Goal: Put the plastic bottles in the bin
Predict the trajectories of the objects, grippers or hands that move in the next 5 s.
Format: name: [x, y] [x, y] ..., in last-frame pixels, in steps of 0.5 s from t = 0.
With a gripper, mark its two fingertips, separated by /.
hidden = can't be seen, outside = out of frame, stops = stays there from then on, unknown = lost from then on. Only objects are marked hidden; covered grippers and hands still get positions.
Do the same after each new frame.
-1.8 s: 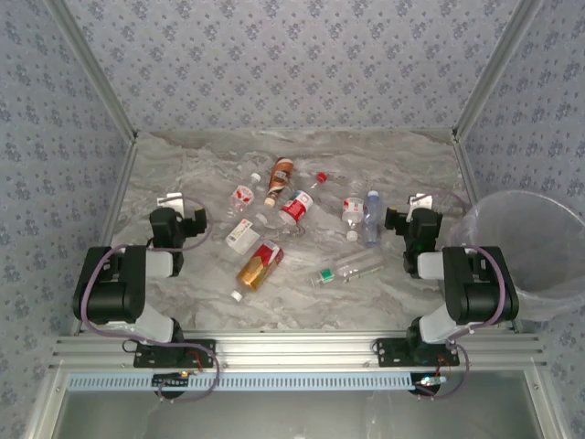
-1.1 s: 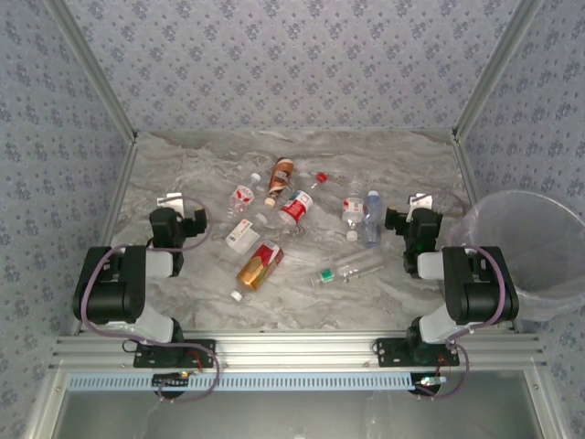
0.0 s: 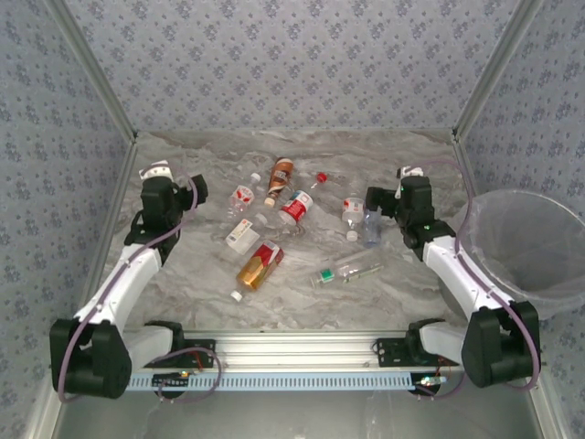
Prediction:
blue-tinted water bottle: [373, 219] [373, 219] [376, 219] [397, 197] [418, 176] [466, 172] [520, 186] hidden hidden hidden [490, 273]
clear white-capped bottle with white and red label: [353, 209] [353, 209] [352, 207] [347, 205] [343, 204] stops
robot's left gripper: [163, 189]/[195, 178] [169, 212]/[198, 197] [177, 215]/[206, 201] [183, 213]/[211, 201] [196, 205]/[222, 195] [204, 206]/[230, 196] [205, 205]/[231, 196] [212, 217]/[241, 211] [223, 239]/[254, 236] [223, 273]/[254, 270] [229, 283]/[260, 284]
robot's right gripper: [375, 191]/[407, 196] [368, 211]/[398, 219] [368, 213]/[388, 218] [370, 214]/[385, 218] [386, 182]/[403, 185] [449, 161]/[473, 164] [519, 196]/[544, 210] [509, 195]/[541, 219] [405, 157]/[438, 164] [366, 167]/[402, 172] [364, 166]/[399, 172]

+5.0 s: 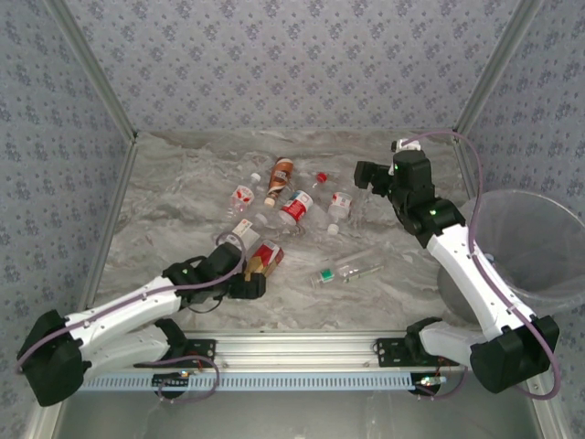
gold and red bottle: [258, 270] [260, 269] [263, 267] [274, 253] [287, 235] [300, 217] [305, 211] [309, 208] [313, 206] [320, 203] [343, 197]
robot's left gripper: [229, 283]/[260, 284] [243, 284]/[272, 292] [251, 278]/[271, 285] [259, 275]/[278, 282] [272, 258]/[291, 266] [286, 234]/[303, 241] [297, 214]/[313, 222] [302, 211]/[317, 219] [304, 211]/[320, 219] [303, 209]/[323, 220] [288, 199]/[315, 210]
robot's right gripper: [364, 166]/[399, 172] [363, 167]/[398, 173] [361, 169]/[396, 174] [360, 173]/[395, 178] [348, 182]/[380, 187] [329, 175]/[350, 188] [309, 177]/[328, 190] [306, 176]/[323, 187] [309, 179]/[321, 185] [316, 179]/[330, 184] [338, 175]/[356, 177]

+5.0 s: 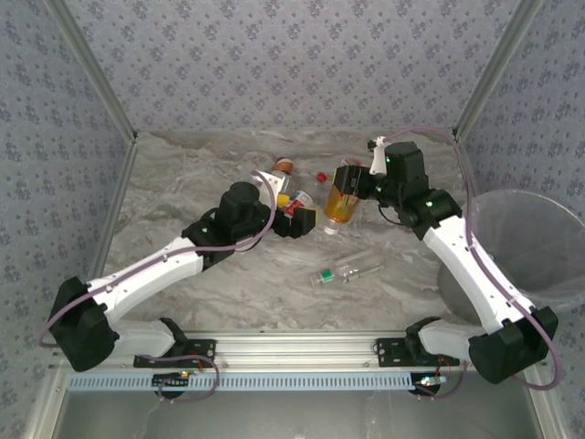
gold and red bottle: [343, 197] [388, 192] [469, 200] [532, 213] [537, 234] hidden hidden [501, 269] stops
robot's left gripper: [289, 200]/[315, 211] [258, 195]/[290, 197] [254, 196]/[286, 196] [254, 198]/[286, 196] [253, 197]/[285, 195] [254, 198]/[287, 196] [249, 200]/[282, 196] [226, 203]/[258, 192] [212, 214]/[242, 200] [213, 218]/[243, 205] [215, 222]/[244, 210]
robot's right gripper: [337, 175]/[355, 177] [380, 172]/[403, 174] [461, 171]/[493, 176] [525, 182]/[557, 198] [532, 222]/[556, 239] [514, 234]/[540, 256] [498, 203]/[530, 228] [395, 169]/[427, 179] [346, 177]/[378, 185] [334, 175]/[363, 183] [333, 187]/[360, 194]

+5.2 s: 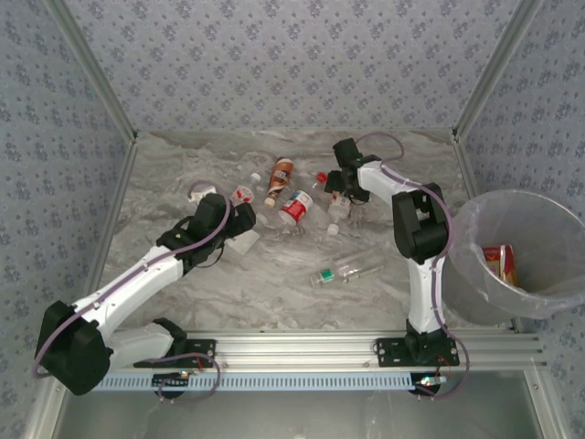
clear white-capped bottle with white and red label: [340, 203] [343, 204] [350, 200] [360, 193] [400, 190] [459, 189] [518, 188] [533, 221] [527, 243] [523, 253] [516, 255]
robot's left gripper: [216, 224]/[246, 211] [218, 225]/[247, 212] [219, 225]/[248, 212] [224, 224]/[252, 211] [235, 220]/[262, 209] [241, 218]/[268, 207] [243, 219]/[270, 209] stops
robot's right gripper: [334, 188]/[358, 194] [336, 190]/[354, 194] [344, 185]/[359, 189] [353, 171]/[368, 174] [370, 157]/[387, 159] [422, 160]/[442, 163] [498, 167]/[524, 178] [541, 205]/[560, 223] [536, 225]/[552, 249] [532, 226]/[549, 260] [524, 213]/[545, 252]

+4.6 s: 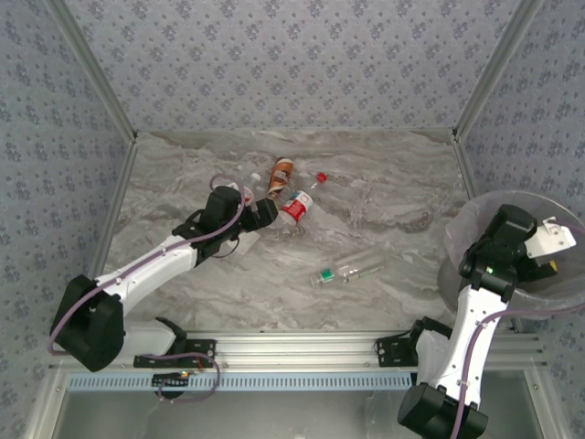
clear white-capped bottle with white and red label: [522, 254] [514, 255] [508, 256] stops
clear bottle with green neck label: [349, 268] [349, 268] [349, 268] [349, 268] [349, 268] [349, 268] [349, 268] [349, 267] [349, 265] [348, 263] [350, 246]
robot's left gripper: [245, 218]/[272, 208] [248, 220]/[275, 210] [257, 218]/[285, 213] [251, 216]/[281, 211] [235, 218]/[265, 209] [211, 227]/[240, 213] [206, 234]/[234, 219] stops
robot's right gripper: [530, 226]/[548, 261] [520, 209]/[543, 248] [478, 182]/[512, 210] [407, 176]/[445, 188] [363, 191]/[396, 206] [357, 215]/[380, 243] [342, 245]/[359, 275] [345, 250]/[359, 279] [343, 255]/[356, 280] [345, 257]/[354, 278] [346, 240]/[358, 256]

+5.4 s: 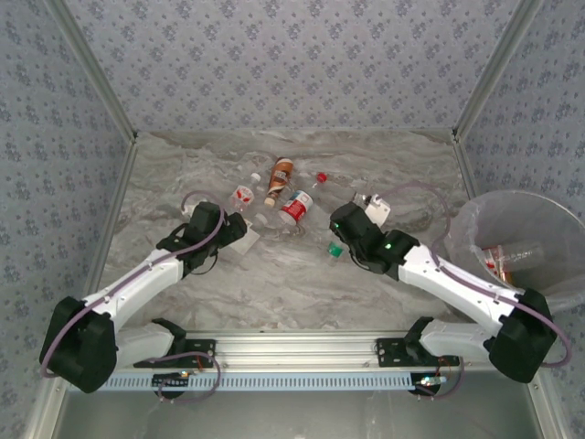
clear bottle with green neck label: [352, 227] [363, 187] [454, 169] [496, 178] [532, 195] [530, 219] hidden hidden hidden hidden hidden
robot's left gripper: [209, 238]/[237, 223] [212, 236]/[240, 221] [216, 232]/[244, 218] [218, 232]/[245, 217] [219, 229]/[247, 215] [219, 230]/[247, 215] [210, 231]/[237, 214] [213, 230]/[239, 212] [215, 242]/[240, 225] [231, 250]/[259, 241] [228, 257]/[259, 255]
robot's right gripper: [341, 217]/[357, 228] [350, 179]/[370, 183] [436, 164]/[458, 174] [483, 169]/[507, 181] [526, 183]/[549, 200] [524, 203]/[544, 226] [514, 197]/[541, 231] [465, 174]/[500, 199] [417, 162]/[455, 174] [403, 161]/[438, 172] [399, 161]/[433, 172]

